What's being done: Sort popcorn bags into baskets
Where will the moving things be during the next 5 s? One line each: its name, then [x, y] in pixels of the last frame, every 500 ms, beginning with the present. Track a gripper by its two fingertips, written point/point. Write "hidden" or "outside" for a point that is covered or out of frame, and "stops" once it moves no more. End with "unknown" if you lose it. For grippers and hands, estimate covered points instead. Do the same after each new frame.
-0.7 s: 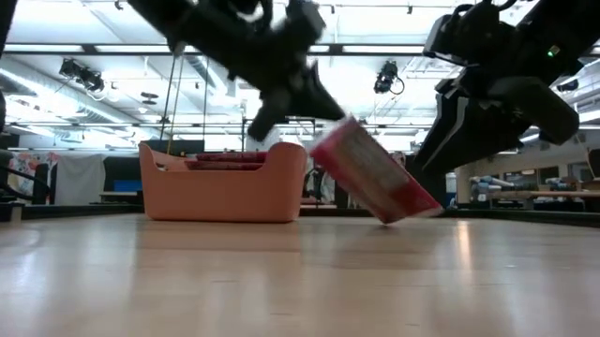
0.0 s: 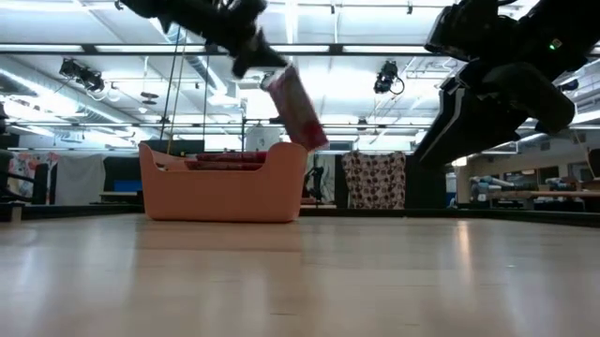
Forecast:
red popcorn bag: [296, 108] [241, 136] [217, 149] [234, 144] [231, 157] stops
robot's left gripper: [288, 61]/[288, 61] [235, 128]/[235, 128] [199, 145]/[199, 146] [257, 111]/[258, 111] [277, 143]/[277, 143] [286, 140]/[292, 139] [291, 95]/[295, 90] [270, 79]/[272, 73] [271, 75]/[272, 68] [271, 74]/[273, 67] [248, 62]/[248, 54]
robot's right gripper: [421, 167]/[416, 158] [424, 168]/[418, 160] [420, 166]/[416, 158] [418, 164]/[414, 156] [411, 157]/[406, 150] [416, 160]/[413, 155] [433, 123]/[430, 126] [450, 90]/[447, 96] [438, 52]/[435, 58] [436, 49]/[434, 55] [452, 51]/[448, 58]

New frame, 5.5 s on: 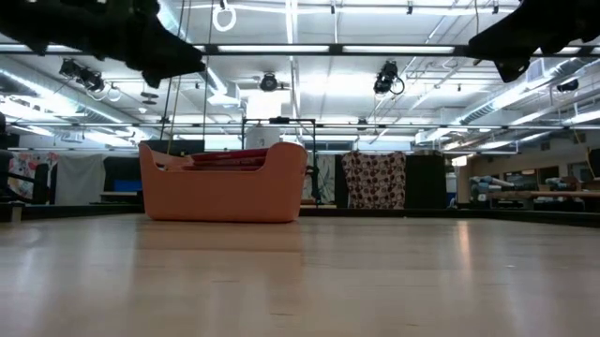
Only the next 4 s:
robot's left gripper: [207, 67]/[206, 57] [183, 81]/[183, 72] [172, 85]/[170, 76] [169, 78]/[165, 69] stops
robot's right gripper: [467, 46]/[463, 54] [477, 55]/[473, 62] [490, 50]/[485, 58] [491, 62]/[485, 70] stops

